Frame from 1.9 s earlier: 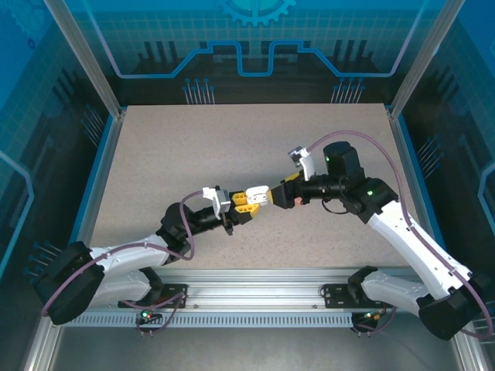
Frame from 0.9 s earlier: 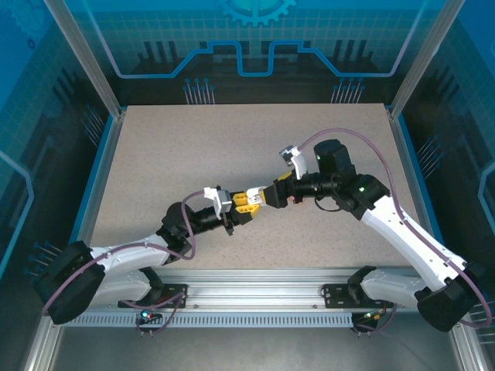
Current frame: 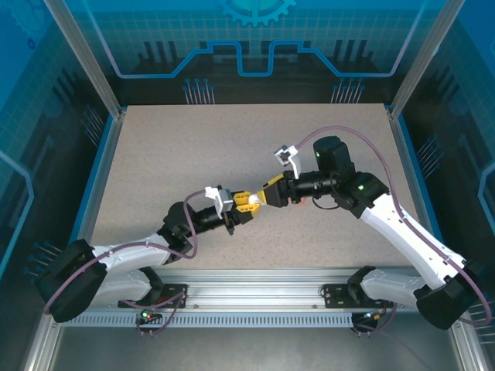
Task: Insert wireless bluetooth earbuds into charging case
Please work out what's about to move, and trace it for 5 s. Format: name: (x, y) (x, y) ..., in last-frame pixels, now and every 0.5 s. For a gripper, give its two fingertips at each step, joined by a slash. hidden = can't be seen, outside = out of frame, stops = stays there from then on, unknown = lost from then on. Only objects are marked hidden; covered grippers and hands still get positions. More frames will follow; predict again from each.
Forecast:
white charging case: (259, 199) (257, 203) (255, 206) (255, 206) (259, 203) (267, 200) (268, 213) stops
robot's left gripper: (257, 196)/(259, 201) (253, 199)/(255, 204) (253, 203)/(255, 208) (253, 203)/(255, 208) (247, 192)/(256, 217) (209, 186)/(230, 208) (197, 188)/(221, 203) (189, 189)/(216, 202) (158, 192)/(186, 190) (147, 201)/(166, 187) (149, 206)/(164, 189)
robot's right gripper: (258, 192)/(265, 187) (272, 200)/(280, 182) (263, 214)/(263, 196) (260, 210)/(260, 199) (266, 198)/(267, 193) (271, 202)/(274, 201) (269, 214)/(274, 213) (273, 206)/(286, 202) (254, 199)/(263, 180) (234, 209)/(226, 182) (221, 224)/(211, 203)

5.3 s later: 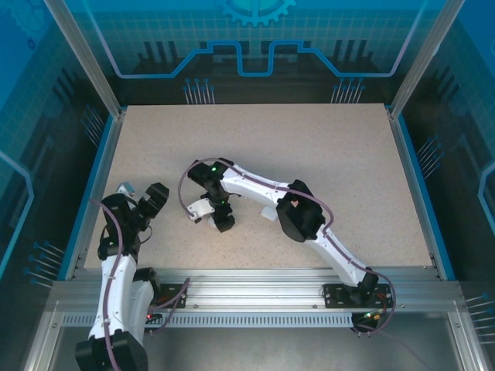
white charging case: (217, 219) (217, 219) (220, 220) (242, 204) (254, 201) (255, 202) (255, 201) (255, 200) (250, 193) (247, 191) (247, 192)
robot's left gripper: (150, 206)/(164, 189) (150, 205)/(165, 189) (153, 204)/(166, 189) (183, 203)/(193, 193) (222, 201)/(229, 198) (246, 204)/(252, 203) (254, 204)/(257, 204) (254, 203)/(257, 203) (246, 192)/(248, 195) (242, 191)/(244, 195) (242, 191)/(244, 196)
robot's right gripper: (221, 227)/(212, 209) (223, 225)/(216, 211) (226, 225)/(222, 214) (245, 210)/(246, 197) (258, 207)/(261, 194) (258, 209)/(262, 196) (257, 210)/(260, 196) (256, 211)/(262, 193) (270, 206)/(285, 178) (264, 205)/(277, 178) (252, 191)/(260, 167)

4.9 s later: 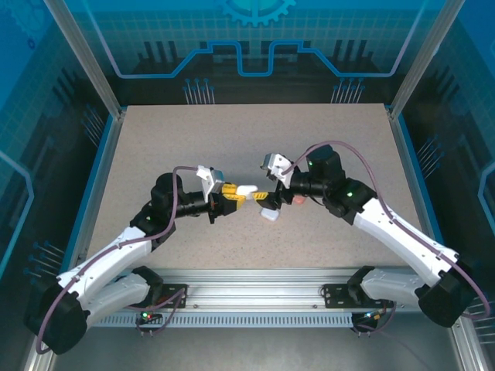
white charging case: (247, 192) (246, 192) (245, 192) (245, 192) (245, 192) (244, 192) (244, 191) (239, 195) (231, 196) stops
robot's left gripper: (242, 191)/(244, 196) (241, 191)/(243, 196) (241, 192)/(243, 197) (241, 192)/(243, 197) (240, 191)/(242, 196) (239, 192)/(242, 196) (240, 193)/(242, 198) (235, 198)/(237, 203) (225, 199)/(228, 204) stops
robot's right gripper: (254, 192)/(263, 167) (252, 187)/(260, 165) (258, 177)/(269, 156) (249, 199)/(256, 172) (248, 194)/(255, 171) (250, 190)/(257, 168) (252, 176)/(262, 156) (257, 174)/(274, 151) (251, 171)/(264, 167) (237, 190)/(248, 186) (236, 191)/(246, 186)

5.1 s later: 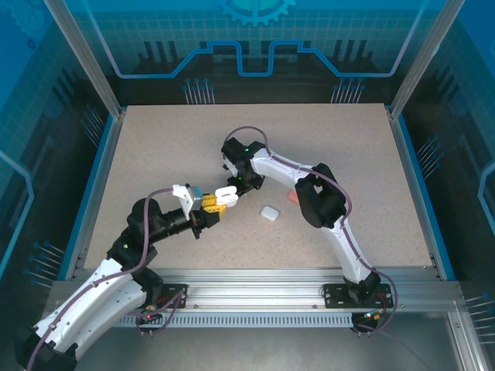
white charging case: (227, 197) (227, 197) (227, 197) (227, 197) (230, 195) (240, 193) (244, 191) (244, 189) stops
white earbud: (244, 195) (244, 195) (244, 195) (249, 198) hidden (254, 174) (251, 178) (247, 182) (245, 185) (243, 188) (237, 189)
robot's left gripper: (221, 200)/(224, 205) (221, 200)/(224, 205) (221, 200)/(224, 205) (221, 200)/(224, 205) (225, 197)/(228, 202) (237, 196)/(239, 200) (241, 193)/(243, 197) stops
robot's right gripper: (238, 193)/(247, 189) (239, 194)/(247, 191) (241, 194)/(246, 192) (245, 194)/(250, 192) (255, 173)/(261, 170) (261, 167)/(266, 163) (251, 177)/(255, 173) (249, 180)/(253, 175) (249, 182)/(253, 178) (246, 187)/(255, 178) (256, 178)/(278, 160)

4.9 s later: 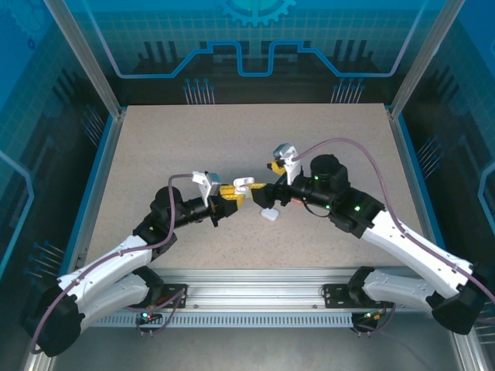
white charging case: (244, 188) (230, 184) (227, 188) (225, 189) (225, 189) (225, 189) (225, 189) (225, 190) (224, 190) (224, 190) (231, 189)
white earbud: (240, 189) (227, 187) (223, 191) (221, 192) (221, 192) (221, 192) (221, 192) (221, 193) (220, 193) (220, 193) (227, 191)
robot's left gripper: (240, 190)/(243, 195) (226, 188)/(229, 193) (220, 192)/(223, 197) (220, 193)/(223, 198) (220, 193)/(223, 198) (220, 193)/(223, 198) (220, 193)/(223, 198) (220, 194)/(223, 198) (219, 194)/(222, 198) (219, 194)/(222, 198) (225, 193)/(228, 198)
robot's right gripper: (251, 182)/(269, 165) (269, 175)/(294, 167) (237, 194)/(252, 190) (220, 189)/(230, 186) (222, 195)/(231, 191) (224, 194)/(231, 192) (225, 194)/(231, 192) (225, 195)/(231, 193) (226, 197)/(230, 195) (231, 199)/(235, 197) (262, 179)/(266, 177)

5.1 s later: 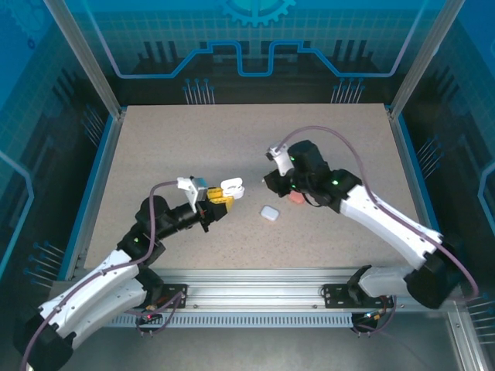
white charging case: (233, 189) (245, 192) (249, 192) (249, 192) hidden hidden hidden (250, 190) (251, 186) (254, 183) (255, 183)
white earbud: (229, 191) (241, 194) (245, 193) hidden hidden hidden hidden (246, 192) (247, 188) (250, 185) (252, 185)
white earbud: (264, 181) (272, 182) (254, 191) (244, 192) hidden hidden hidden (254, 191) (256, 187) (259, 183) (260, 184)
robot's left gripper: (228, 192)/(231, 197) (241, 195)/(244, 199) (246, 194)/(248, 198) (246, 194)/(248, 198) (246, 194)/(248, 198) (246, 195)/(248, 199) (246, 194)/(248, 199) (245, 193)/(247, 197) (246, 189)/(249, 194) (251, 185)/(253, 190) (252, 185)/(254, 190)
robot's right gripper: (268, 176)/(272, 173) (275, 181)/(279, 176) (256, 189)/(259, 184) (248, 186)/(251, 181) (248, 187)/(251, 182) (246, 193)/(249, 185) (250, 192)/(259, 176) (269, 182)/(293, 159) (285, 179)/(304, 165) (285, 180)/(296, 170) (273, 175)/(281, 166)

